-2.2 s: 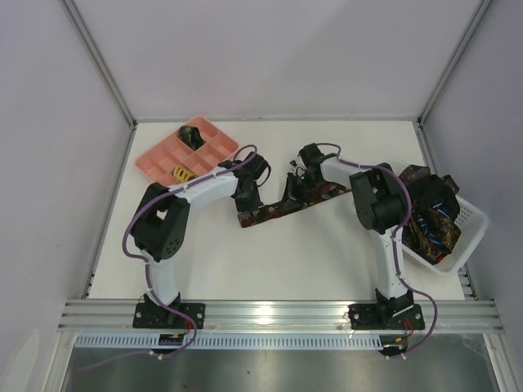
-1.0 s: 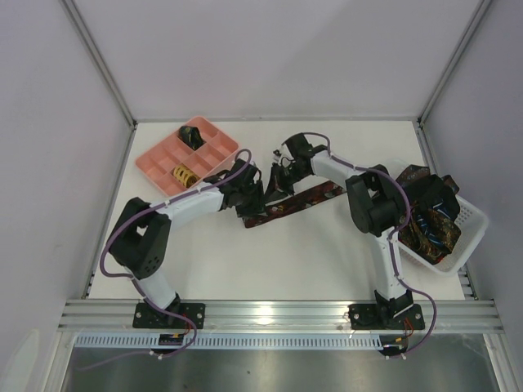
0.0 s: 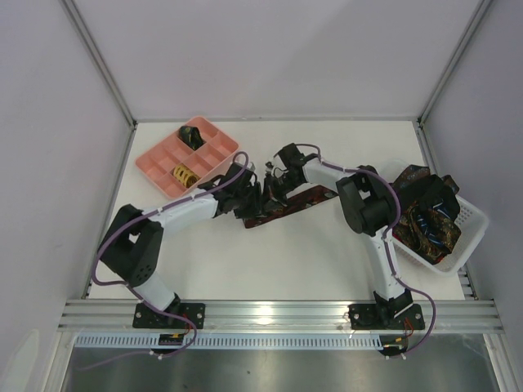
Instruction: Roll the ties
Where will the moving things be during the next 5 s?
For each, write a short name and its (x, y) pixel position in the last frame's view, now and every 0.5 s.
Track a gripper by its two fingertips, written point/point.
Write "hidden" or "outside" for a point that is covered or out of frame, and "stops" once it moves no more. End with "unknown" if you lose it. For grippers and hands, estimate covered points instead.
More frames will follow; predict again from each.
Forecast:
robot's left gripper: (255, 215)/(265, 214) (242, 193)/(265, 203) (243, 207)/(259, 226) (248, 207)/(262, 223) (254, 209)/(267, 225) (259, 214)/(264, 221) (254, 208)/(266, 224) (236, 173)/(258, 186) (225, 223)/(243, 213) (232, 225)/(248, 212) (242, 225)/(256, 210)
robot's right gripper: (256, 214)/(256, 214) (258, 213)/(258, 213) (261, 210)/(261, 210) (261, 208)/(261, 208) (287, 187)/(287, 187) (307, 171)/(307, 171) (306, 178)/(306, 178) (277, 192)/(277, 192) (259, 208)/(259, 208) (262, 211)/(262, 211) (265, 212)/(265, 212)

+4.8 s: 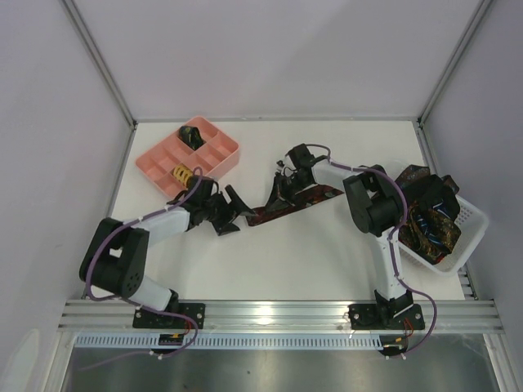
dark red patterned tie: (311, 198) (311, 198) (311, 198) (311, 198) (309, 200) (301, 206) stops
robot's left gripper: (239, 227)/(254, 213) (248, 220)/(260, 209) (250, 221)/(259, 213) (249, 225)/(261, 214) (255, 221)/(259, 218) (240, 228)/(244, 225) (246, 225)/(250, 224) (248, 224)/(252, 223) (246, 220)/(251, 218) stops
robot's right gripper: (265, 212)/(265, 212) (265, 211)/(265, 211) (266, 212)/(266, 212) (266, 212)/(266, 212) (265, 214)/(265, 214) (249, 225)/(249, 225) (251, 225)/(251, 225) (256, 224)/(256, 224) (260, 225)/(260, 225) (262, 224)/(262, 224) (255, 215)/(255, 215)

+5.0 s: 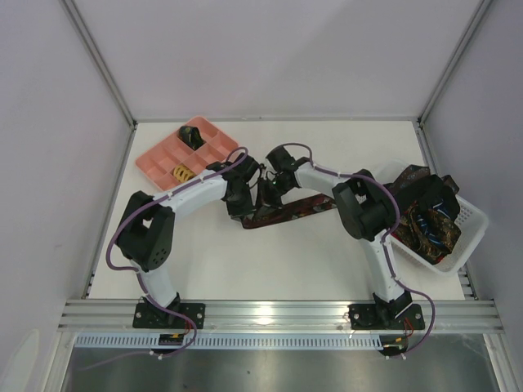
robot's left gripper: (244, 220)/(249, 219) (242, 222)/(247, 221) (253, 220)/(258, 219) (254, 220)/(272, 218) (252, 210)/(277, 206) (227, 225)/(248, 215) (238, 224)/(256, 213) (243, 226)/(260, 214) (251, 222)/(262, 214) (248, 220)/(259, 214) (264, 215)/(276, 210)
robot's right gripper: (253, 218)/(253, 218) (246, 221)/(246, 221) (270, 213)/(270, 213) (287, 203)/(287, 203) (280, 205)/(280, 205) (259, 209)/(259, 209) (263, 212)/(263, 212) (269, 211)/(269, 211) (270, 214)/(270, 214) (262, 220)/(262, 220) (266, 220)/(266, 220)

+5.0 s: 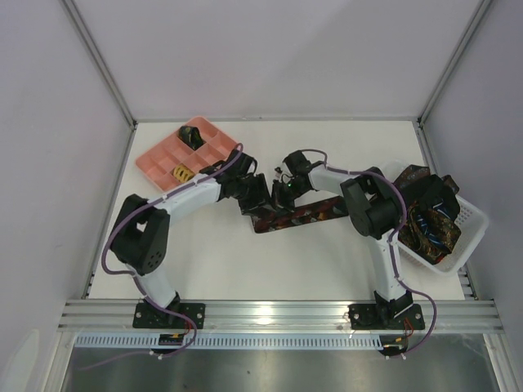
robot's left gripper: (263, 214)/(275, 210) (268, 218)/(280, 213) (257, 213)/(276, 206) (240, 232)/(259, 223) (250, 234)/(266, 222) (239, 202)/(262, 205) (261, 203)/(276, 222) (268, 208)/(279, 229) (267, 206)/(278, 226) (267, 212)/(277, 233) (271, 216)/(277, 226)
robot's right gripper: (265, 219)/(265, 219) (280, 214)/(280, 214) (279, 214)/(279, 214) (271, 209)/(271, 209) (275, 214)/(275, 214) (284, 202)/(284, 202) (323, 169)/(327, 172) (322, 177)/(326, 181) stops

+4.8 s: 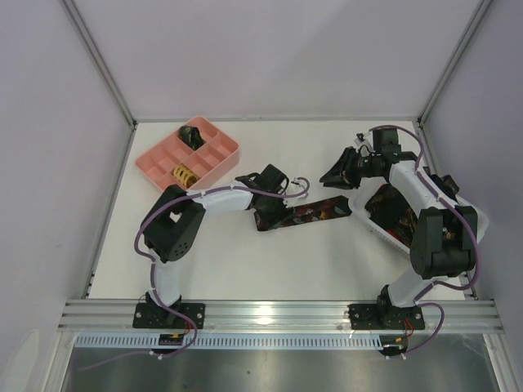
dark red patterned tie: (303, 214) (302, 214) (301, 215) (300, 216) (298, 219) (298, 219) (292, 217) (287, 213) stops
robot's left gripper: (271, 214)/(277, 227) (271, 218)/(275, 226) (263, 216)/(272, 233) (264, 221)/(268, 228) (260, 223)/(267, 236) (253, 219)/(265, 238) (235, 184)/(255, 198) (222, 219)/(242, 213) (226, 244)/(242, 230) (232, 244)/(246, 229) (240, 241)/(254, 225)
robot's right gripper: (321, 180)/(324, 184) (317, 182)/(320, 185) (312, 184)/(315, 187) (304, 188)/(307, 191) (296, 209)/(297, 210) (301, 220)/(303, 221) (294, 218)/(296, 219) (269, 199)/(280, 204) (256, 212)/(265, 215) (258, 215)/(262, 216) (263, 224)/(266, 225)

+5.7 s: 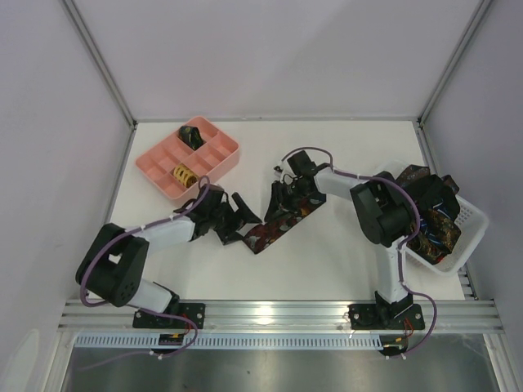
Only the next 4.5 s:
dark red patterned tie: (284, 220) (284, 220) (296, 205) (299, 203) (299, 203) (298, 204) (300, 205) (299, 206) stops
robot's left gripper: (243, 236)/(259, 221) (224, 234)/(244, 219) (221, 236)/(242, 221) (235, 231)/(251, 213) (245, 222)/(260, 205) (250, 213)/(264, 197) (255, 211)/(269, 195) (245, 221)/(262, 206) (250, 221)/(265, 205) (253, 221)/(263, 210)
robot's right gripper: (266, 220)/(269, 221) (282, 214)/(286, 216) (295, 199)/(298, 202) (281, 193)/(291, 198) (269, 195)/(275, 198) (270, 204)/(273, 205) (271, 207)/(273, 208) stops

